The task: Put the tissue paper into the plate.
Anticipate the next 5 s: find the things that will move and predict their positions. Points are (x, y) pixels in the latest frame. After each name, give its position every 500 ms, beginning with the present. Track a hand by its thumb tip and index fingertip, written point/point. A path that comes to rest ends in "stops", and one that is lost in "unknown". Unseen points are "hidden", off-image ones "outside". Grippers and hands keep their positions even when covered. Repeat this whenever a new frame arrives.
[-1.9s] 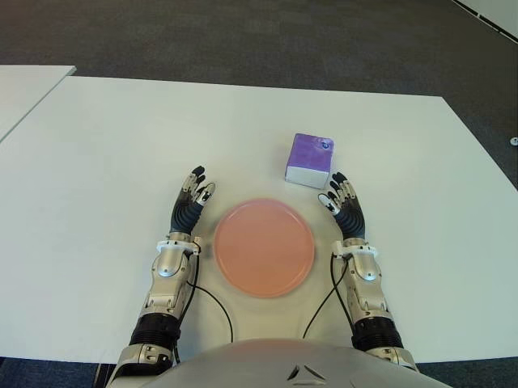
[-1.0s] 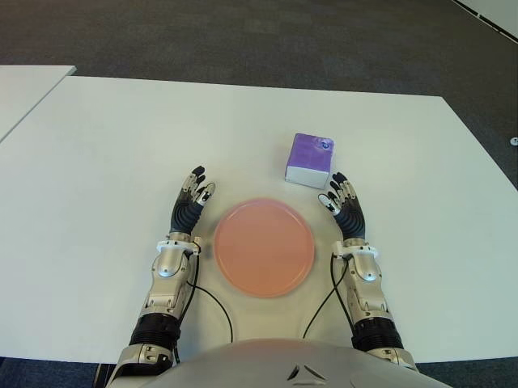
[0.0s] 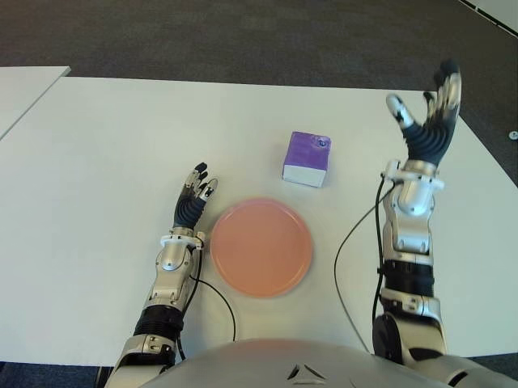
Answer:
right robot hand: (391, 97)/(449, 62) (338, 71)/(391, 7) (285, 87)/(309, 34) (264, 119)/(271, 78) (268, 138)/(271, 100) (275, 145)/(276, 108) (285, 151)/(284, 111) (295, 161)/(289, 119) (301, 179)/(288, 138) (294, 187)/(286, 149) (292, 185)/(284, 148)

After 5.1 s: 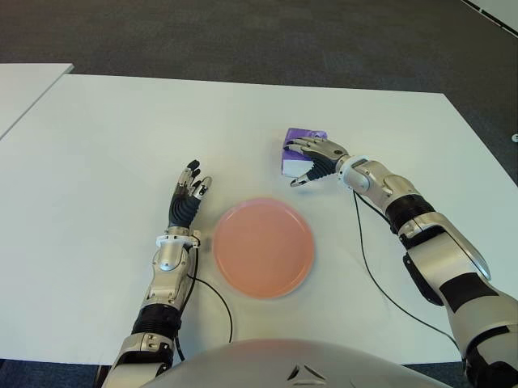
purple tissue pack: (304, 154) (307, 152) (309, 151) (310, 150) (311, 152) (310, 156) (310, 161) (310, 165) (313, 169) (314, 171) (319, 175)
right robot hand: (291, 184)/(284, 147) (294, 179)/(288, 143) (297, 172)/(293, 135) (299, 171)/(296, 133) (297, 187)/(291, 148) (299, 195)/(292, 156) (300, 203)/(292, 163) (302, 210)/(293, 169) (306, 216)/(297, 174) (308, 218)/(298, 175) (313, 220)/(303, 175)

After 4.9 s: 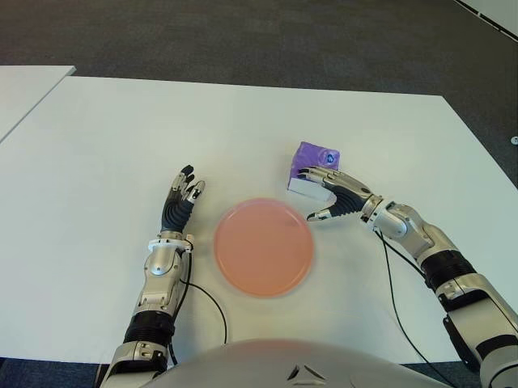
purple tissue pack: (314, 171) (332, 186) (350, 201) (355, 204) stops
left robot hand: (202, 182)/(190, 167) (204, 182)/(192, 167) (205, 182)/(193, 167) (204, 181)/(192, 166) (203, 181)/(191, 165) (202, 180)/(190, 165) (196, 183)/(184, 167) (193, 182)/(181, 167) (191, 182)/(179, 167) stops
right robot hand: (308, 218)/(298, 175) (328, 224)/(316, 174) (349, 229)/(335, 172) (346, 217)/(335, 158) (344, 206)/(335, 145) (342, 199)/(334, 137) (356, 230)/(352, 174) (355, 238)/(353, 187) (368, 237)/(368, 188) (374, 226)/(378, 178) (375, 215)/(381, 167)

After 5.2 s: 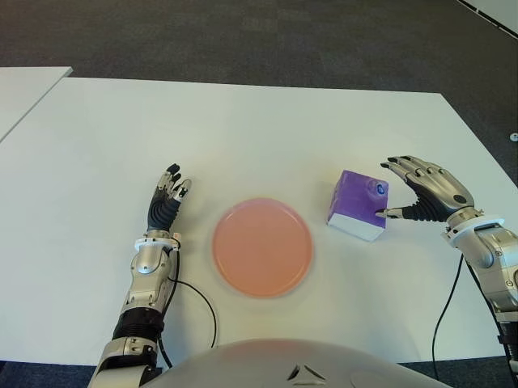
purple tissue pack: (359, 205) (359, 205) (359, 205) (359, 205) (359, 205) (361, 202) (366, 197) (372, 189) stops
right robot hand: (376, 213)/(381, 165) (371, 210)/(375, 161) (365, 209)/(367, 160) (359, 222)/(358, 172) (353, 238)/(348, 186) (352, 240)/(346, 190) (354, 232)/(350, 186) (358, 223)/(356, 179) (359, 217)/(361, 173) (359, 213)/(360, 169) (359, 227)/(359, 181)

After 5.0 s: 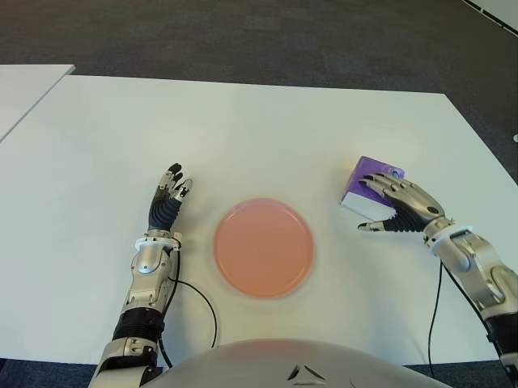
right robot hand: (359, 227)/(359, 181) (355, 238)/(350, 191) (362, 214)/(365, 169) (356, 209)/(360, 166) (355, 201)/(360, 159) (355, 198)/(362, 156) (356, 200)/(364, 159) (357, 201)/(366, 161) (355, 203)/(364, 162) (351, 205)/(361, 163) (348, 206)/(357, 163)

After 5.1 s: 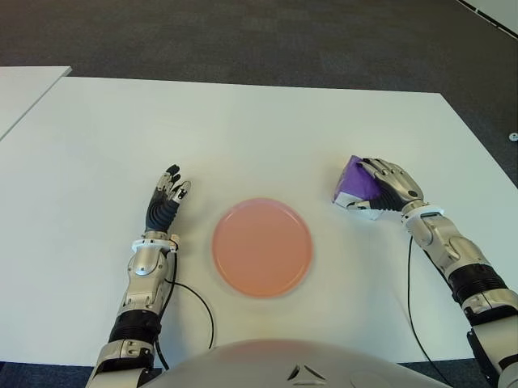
purple tissue pack: (363, 188) (360, 189) (358, 190) (357, 189) (353, 183) (348, 182) (342, 182) (337, 181) (336, 181) (336, 182) (329, 177)
right robot hand: (347, 206)/(356, 163) (343, 212)/(352, 167) (340, 216)/(349, 170) (338, 215)/(348, 169) (334, 209)/(345, 163) (327, 201)/(347, 162) (322, 198)/(343, 161) (317, 196)/(338, 161) (317, 195)/(337, 161) (316, 195)/(337, 162) (312, 189)/(333, 157)

